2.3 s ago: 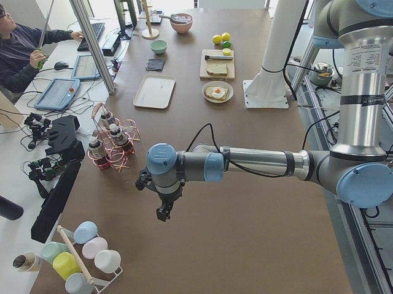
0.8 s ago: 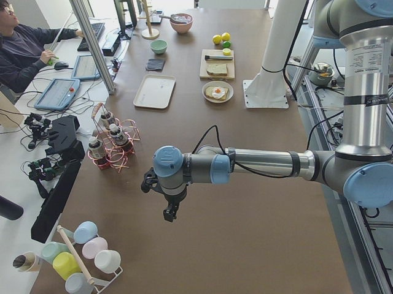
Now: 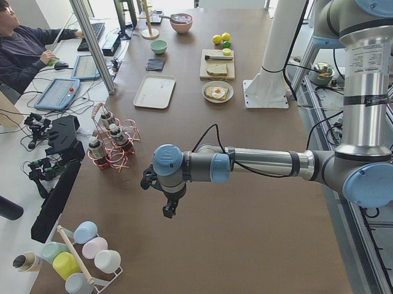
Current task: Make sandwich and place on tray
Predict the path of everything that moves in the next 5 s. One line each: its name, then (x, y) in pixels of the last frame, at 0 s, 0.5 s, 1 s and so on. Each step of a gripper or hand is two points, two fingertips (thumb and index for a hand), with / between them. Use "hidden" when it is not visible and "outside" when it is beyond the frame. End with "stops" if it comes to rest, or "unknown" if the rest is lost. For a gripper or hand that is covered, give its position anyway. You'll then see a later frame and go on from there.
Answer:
long stick with green handle: (62, 29) (57, 28) (52, 27) (48, 26) stops
hand on the right: (82, 37)/(86, 34) (57, 30)/(58, 26) (32, 24)/(29, 19) (15, 20)/(10, 14) (18, 25)/(13, 18) stops
robot's left gripper: (173, 213)/(183, 192) (169, 201)/(179, 181) (156, 185)/(170, 168) (151, 150)/(163, 135) (163, 125)/(170, 110) (175, 106)/(179, 92) (180, 99)/(184, 86) stops
robot's right gripper: (198, 6)/(199, 1) (197, 5)/(198, 0) (196, 8)/(195, 4) (194, 12)/(193, 8) (192, 21)/(192, 16) (199, 35)/(200, 30) (211, 52)/(212, 47) (217, 59)/(217, 55) (219, 63)/(220, 59) (223, 65)/(223, 62) (224, 66)/(224, 63)

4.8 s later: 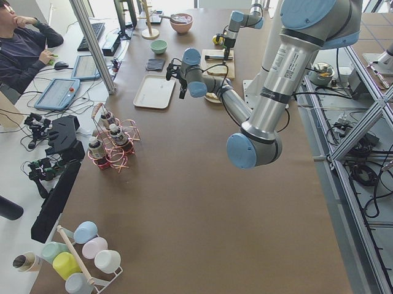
plain bread slice: (217, 69) (217, 69) (217, 69) (216, 66) (216, 63) (216, 62) (216, 71) (217, 80) (217, 86) stops
robot's right gripper: (224, 65)/(224, 62) (225, 66)/(225, 63) (226, 67)/(226, 64) (225, 65)/(225, 64) (224, 60)/(224, 60) (223, 54)/(223, 54) (223, 61)/(223, 61) (228, 73)/(228, 73) (230, 79)/(230, 79) (228, 81)/(228, 81) (228, 82)/(228, 82)

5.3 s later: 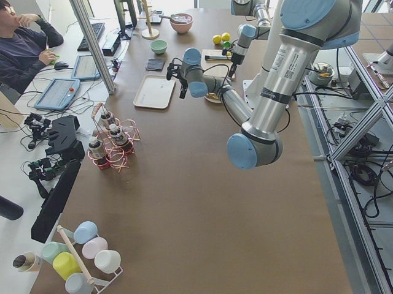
robot's left gripper: (182, 98)/(185, 84) (182, 97)/(185, 84) (186, 97)/(188, 83) (194, 98)/(196, 84) (203, 102)/(204, 89) (212, 105)/(213, 93) (216, 107)/(216, 95) (220, 105)/(220, 100) (220, 106)/(220, 102) (219, 104)/(219, 103) (213, 101)/(213, 101)
robot's right gripper: (228, 82)/(229, 82) (219, 78)/(221, 74) (200, 62)/(203, 56) (186, 36)/(187, 29) (188, 12)/(188, 6) outside outside stops

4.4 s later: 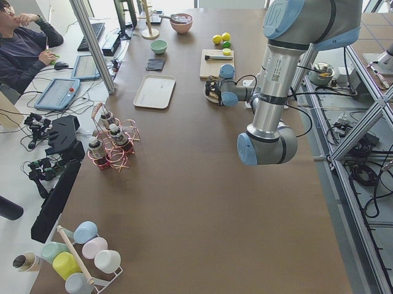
plain bread slice: (218, 89) (214, 87) (202, 81) (183, 78) (164, 79) (154, 82) stops
round white plate: (219, 92) (215, 90) (202, 84) (182, 81) (164, 82) (153, 86) stops
bread slice with fried egg: (218, 92) (214, 90) (201, 85) (182, 82) (164, 83) (153, 87) stops
robot's left gripper: (219, 105)/(220, 103) (216, 102)/(216, 101) (202, 96)/(202, 96) (178, 90)/(178, 90) (158, 90)/(158, 89) (150, 95)/(150, 94) (148, 97)/(150, 91) (149, 97)/(154, 85) (159, 100)/(164, 86) (156, 126)/(162, 111) (143, 157)/(153, 142)

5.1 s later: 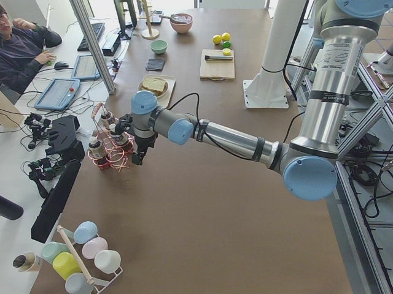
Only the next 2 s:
hand on the left: (48, 52)/(56, 58) (42, 51)/(49, 57) stops
hand on the right: (17, 26)/(13, 21) (17, 26)/(14, 20) (45, 21)/(46, 15) (71, 18)/(76, 14) (78, 25)/(83, 22)
robot's left gripper: (140, 164)/(151, 148) (141, 192)/(153, 173) (157, 218)/(168, 196) (165, 229)/(174, 206) (168, 231)/(177, 208)

